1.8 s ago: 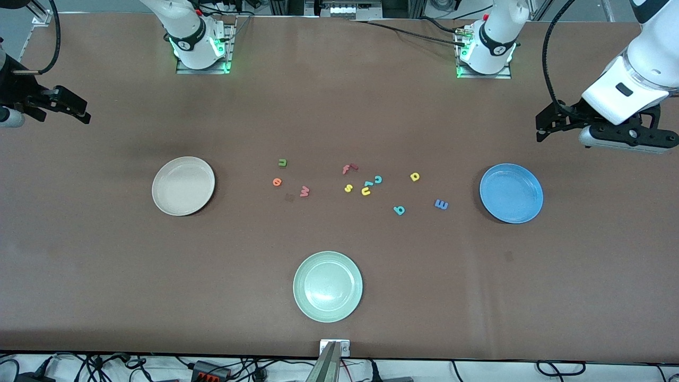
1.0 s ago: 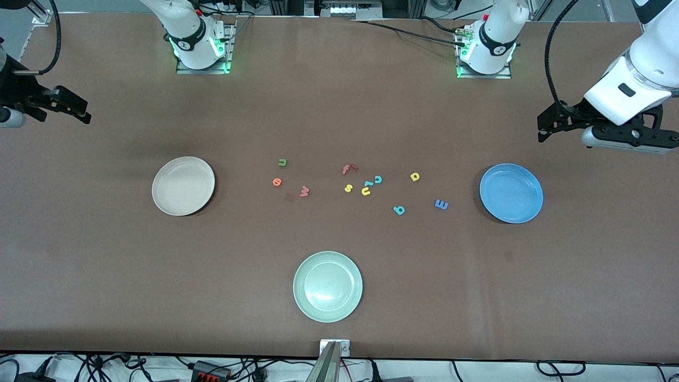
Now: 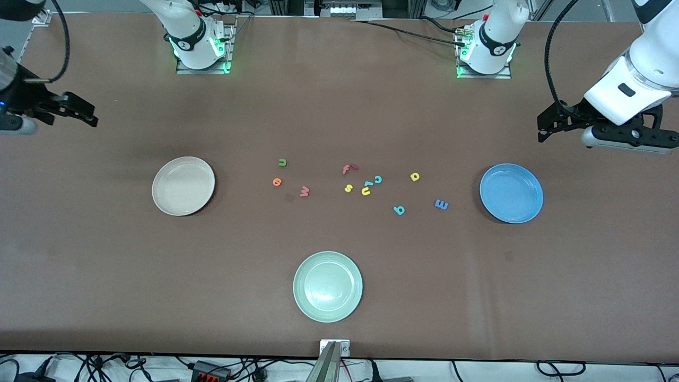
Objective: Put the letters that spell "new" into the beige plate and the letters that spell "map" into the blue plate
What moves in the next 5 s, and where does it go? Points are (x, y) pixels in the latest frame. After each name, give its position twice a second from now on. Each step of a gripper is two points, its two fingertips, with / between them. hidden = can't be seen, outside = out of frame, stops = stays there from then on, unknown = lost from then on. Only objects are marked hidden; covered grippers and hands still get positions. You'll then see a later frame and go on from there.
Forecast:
robot's left gripper: (540, 139)/(585, 145) (541, 139)/(585, 145) (541, 139)/(585, 145) (535, 133)/(578, 139) (514, 151)/(553, 157) (465, 182)/(499, 191) (423, 196)/(454, 199) (399, 215)/(425, 207) (388, 214)/(411, 202) (393, 213)/(400, 209) (393, 213)/(400, 209)
robot's right gripper: (55, 122)/(95, 124) (143, 161)/(177, 156) (217, 178)/(247, 176) (251, 185)/(278, 184) (256, 187)/(282, 187) (264, 186)/(286, 187) stops

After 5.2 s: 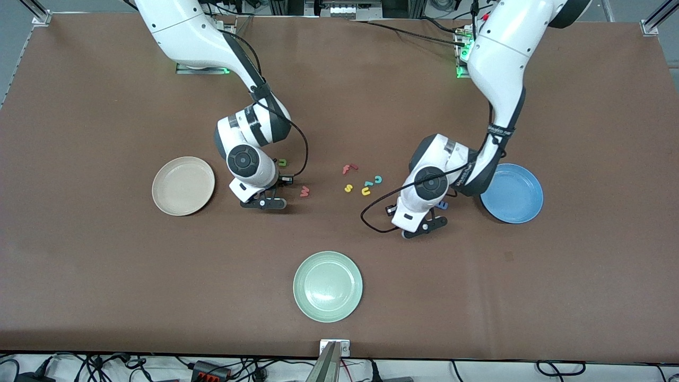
robot's left gripper: (400, 210)/(407, 208) (462, 207)/(471, 207) (495, 197)/(505, 199) (490, 193)/(501, 195) (472, 198)/(501, 206) (443, 198)/(472, 200) (444, 208)/(474, 207) (440, 213)/(466, 199) (437, 215)/(452, 192) (434, 214)/(444, 195) (438, 210)/(442, 202)
robot's right gripper: (271, 184)/(281, 184) (261, 189)/(269, 190) (200, 194)/(209, 195) (193, 185)/(202, 186) (190, 186)/(213, 188) (251, 175)/(279, 177) (268, 168)/(292, 171) (271, 167)/(292, 170) (277, 167)/(291, 169) (279, 168)/(289, 169) (283, 168)/(287, 168)

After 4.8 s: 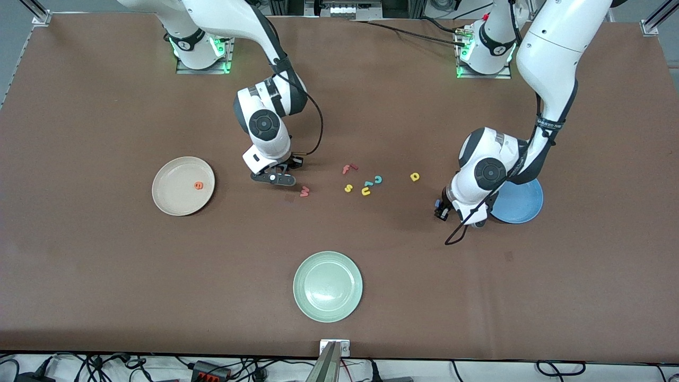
blue letter m: (441, 204) (442, 204) (442, 204) hidden hidden hidden (512, 195) stops
robot's left gripper: (437, 212)/(444, 199) (439, 210)/(442, 203) (452, 208)/(457, 202) (485, 202)/(494, 200) (511, 196)/(521, 195) (482, 193)/(511, 193) (430, 175)/(459, 179) (417, 175)/(446, 176) (404, 176)/(430, 174) (408, 176)/(424, 175) (409, 176)/(422, 175)
robot's right gripper: (282, 168)/(287, 168) (283, 168)/(287, 168) (282, 167)/(288, 168) (275, 145)/(298, 146) (269, 133)/(295, 133) (268, 135)/(290, 135) (271, 134)/(287, 135) (275, 134)/(283, 134) (274, 135)/(282, 136) (217, 175)/(225, 176) (179, 183)/(187, 183)

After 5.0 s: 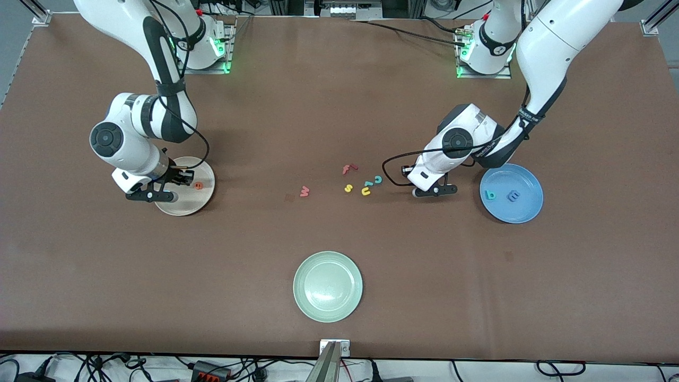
robot's left gripper: (410, 176)/(421, 175) (421, 177)/(429, 175) (478, 192)/(488, 192) (502, 179)/(511, 180) (495, 179)/(519, 181) (492, 191)/(523, 194) (506, 204)/(543, 208) (516, 195)/(555, 200) (554, 169)/(597, 173) (548, 149)/(592, 154) (549, 151)/(592, 155)
robot's right gripper: (179, 183)/(187, 183) (171, 190)/(182, 191) (186, 202)/(215, 199) (261, 192)/(289, 193) (288, 189)/(315, 192) (295, 191)/(309, 193) (298, 191)/(307, 193) (286, 194)/(293, 196) (199, 183)/(208, 185) (167, 175)/(175, 176) (183, 182)/(191, 183)

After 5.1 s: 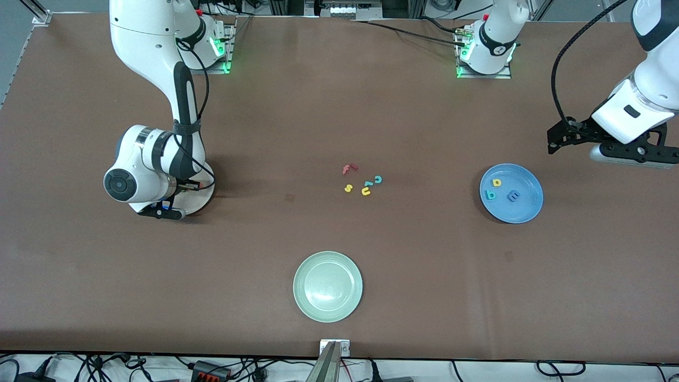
robot's right gripper: (182, 182)/(193, 184) (159, 182)/(187, 187) (146, 187)/(176, 192) (154, 195)/(185, 201) (86, 185)/(123, 191) (32, 161)/(70, 168) (19, 145)/(60, 149) (21, 143)/(62, 147) (37, 124)/(76, 128) (34, 122)/(73, 126) (31, 121)/(72, 125)

